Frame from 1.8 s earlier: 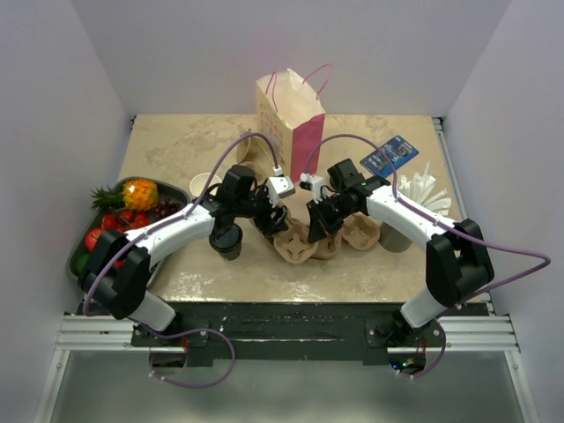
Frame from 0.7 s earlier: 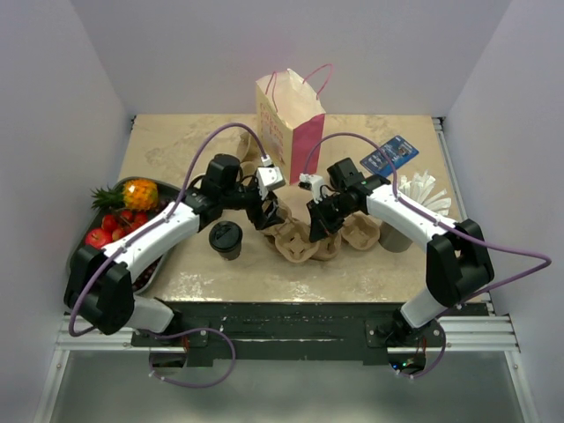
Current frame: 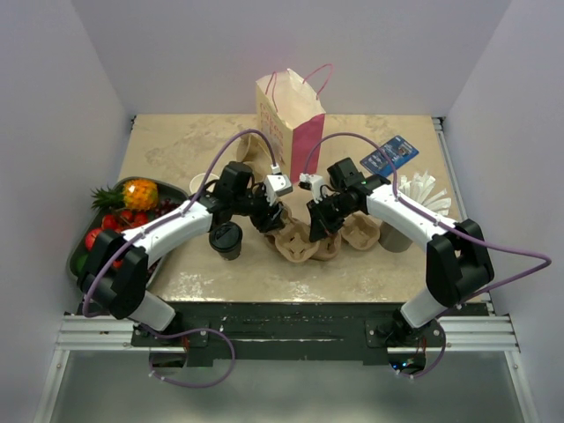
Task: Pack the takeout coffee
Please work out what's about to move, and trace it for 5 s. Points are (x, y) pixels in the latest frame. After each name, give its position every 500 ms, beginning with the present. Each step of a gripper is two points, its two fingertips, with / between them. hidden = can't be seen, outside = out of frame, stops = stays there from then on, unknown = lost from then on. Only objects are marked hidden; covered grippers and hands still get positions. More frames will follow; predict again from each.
brown two-cup pulp carrier: (285, 231) (285, 227) (286, 226) (287, 226) (287, 226) (287, 225) (288, 224) (289, 223) (290, 223) (290, 219) (290, 218)
robot's left gripper: (279, 212)/(284, 225) (283, 218)/(283, 218) (281, 202)/(281, 202) (273, 203)/(280, 216) (280, 215)/(287, 225) (283, 216)/(286, 220) (283, 213)/(286, 217) (271, 172)/(275, 178) (284, 207)/(291, 218) (289, 212)/(289, 212) (276, 186)/(276, 186)

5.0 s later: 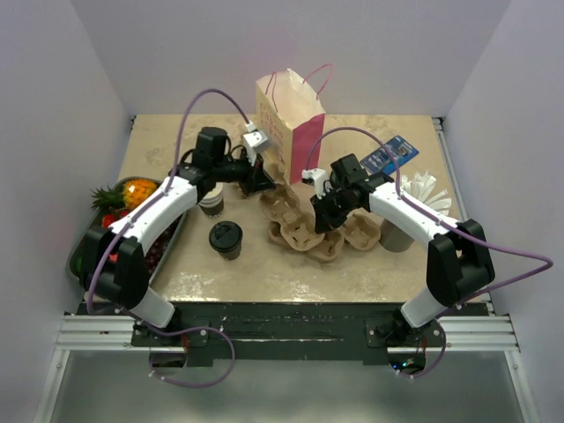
brown two-cup pulp carrier: (290, 218) (295, 225) (300, 227) stops
robot's left gripper: (276, 185)/(276, 186) (251, 150)/(251, 150) (235, 145)/(249, 156) (216, 142)/(233, 153) (212, 146)/(230, 156) (220, 92)/(240, 101) (232, 73)/(251, 78) (221, 78)/(243, 83) (220, 80)/(241, 85) (225, 80)/(246, 85) (227, 80)/(248, 86)
robot's right gripper: (317, 231)/(318, 230) (324, 233)/(325, 232) (313, 210)/(318, 198) (295, 229)/(301, 219) (295, 233)/(302, 223) (301, 224)/(302, 223) (300, 221)/(310, 202) (288, 236)/(297, 220) (290, 234)/(296, 224) (285, 229)/(293, 214) (291, 230)/(297, 218)

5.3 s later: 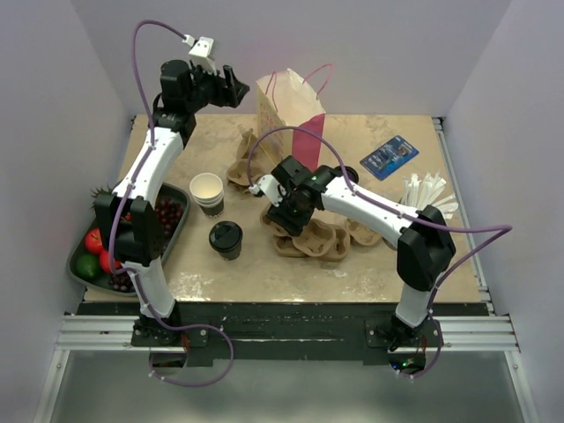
cream and pink paper bag: (290, 126) (290, 126) (290, 126) (290, 126) (289, 128) (288, 130) (287, 130) (287, 131) (286, 133) (286, 150) (287, 161)
brown two-cup pulp carrier: (299, 227) (305, 218) (324, 189) (339, 165) (340, 160) (341, 155) (340, 152) (338, 143) (321, 91) (292, 113) (281, 132)
robot's left gripper: (228, 81)/(248, 87) (228, 73)/(248, 79) (230, 59)/(251, 68) (263, 65)/(285, 77) (261, 77)/(281, 85) (247, 81)/(270, 99) (235, 57)/(258, 67) (259, 77)/(267, 81) (261, 87)/(261, 87) (257, 105)/(257, 105) (258, 108)/(258, 108)
robot's right gripper: (291, 233)/(299, 218) (297, 229)/(299, 224) (319, 184)/(323, 179) (335, 164)/(340, 159) (339, 160)/(344, 155) (337, 154)/(341, 150) (334, 154)/(339, 150) (333, 143)/(339, 138) (313, 93)/(319, 88) (286, 105)/(290, 100) (275, 135)/(278, 130)

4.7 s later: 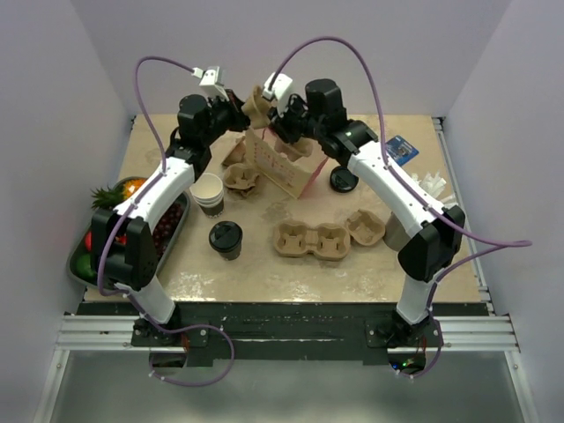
cream and pink paper bag: (286, 159) (287, 163) (287, 163) (290, 165) (291, 163) (293, 164) (295, 167) (297, 168) (299, 171) (301, 170) (294, 170)
brown two-cup pulp carrier: (278, 123) (285, 140) (289, 151) (291, 157) hidden hidden hidden hidden (300, 177) (300, 179) (295, 182)
robot's left gripper: (258, 107)/(258, 107) (258, 113)/(258, 113) (257, 116)/(257, 116) (259, 122)/(259, 122) (259, 123)/(259, 123) (262, 129)/(262, 129) (262, 135)/(262, 135) (262, 135)/(262, 135) (263, 136)/(263, 136) stops
robot's right gripper: (271, 126)/(275, 121) (280, 133)/(284, 128) (293, 147)/(296, 142) (293, 168)/(296, 160) (295, 174)/(300, 163) (295, 173)/(303, 160) (288, 176)/(298, 159) (292, 190)/(305, 164) (283, 167)/(300, 139) (307, 125)/(333, 97) (304, 147)/(325, 121)

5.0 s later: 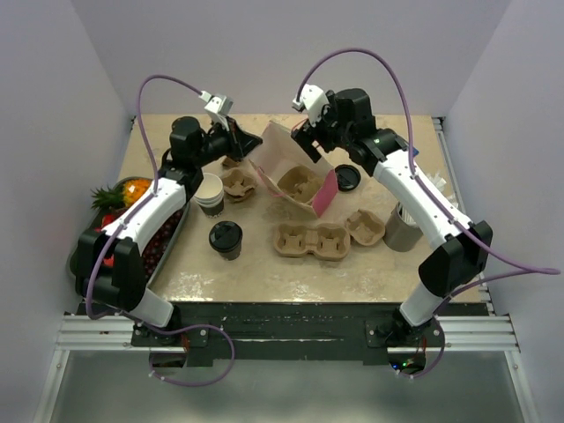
cream and pink paper bag: (294, 170) (295, 176) (292, 177) (290, 177) (288, 160) (285, 154) (288, 153) (288, 153) (288, 151) (287, 139) (287, 128)
brown two-cup pulp carrier: (295, 182) (298, 184) (297, 181) (296, 178) (291, 171) (286, 168) hidden hidden hidden hidden hidden
robot's left gripper: (261, 139)/(261, 139) (257, 159)/(257, 159) (265, 177)/(265, 177) (259, 156)/(259, 156) (256, 127)/(256, 127) (256, 127)/(256, 127) (247, 123)/(260, 124) (236, 113)/(251, 117) (246, 114)/(254, 116) (250, 109)/(250, 109) (251, 96)/(251, 96)
robot's right gripper: (304, 145)/(325, 119) (306, 162)/(306, 161) (300, 172)/(301, 171) (292, 147)/(292, 146) (292, 118)/(315, 95) (300, 114)/(324, 93) (311, 139)/(336, 125) (312, 133)/(334, 126) (316, 139)/(324, 137) (321, 120)/(321, 120) (327, 98)/(327, 98)

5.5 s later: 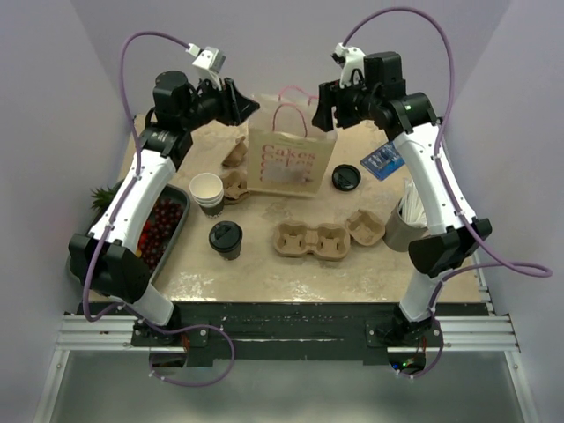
cream and pink paper bag: (289, 146) (303, 156) (294, 148) (294, 147) (288, 135) (289, 145) (291, 158) (296, 160) stops
robot's left gripper: (249, 100)/(258, 104) (241, 99)/(259, 107) (249, 90)/(267, 98) (261, 98)/(266, 100) (261, 98)/(261, 98) (253, 85)/(253, 85) (246, 108)/(246, 108) (229, 105)/(241, 111) (209, 103)/(224, 111) (205, 108)/(221, 114) (207, 109)/(223, 116)
robot's right gripper: (315, 120)/(335, 114) (323, 124)/(351, 114) (325, 140)/(350, 133) (317, 140)/(332, 136) (319, 125)/(319, 125) (324, 120)/(324, 119) (320, 150)/(324, 148) (329, 150)/(345, 128) (320, 261)/(316, 236) (327, 265)/(326, 251) (348, 271)/(346, 265)

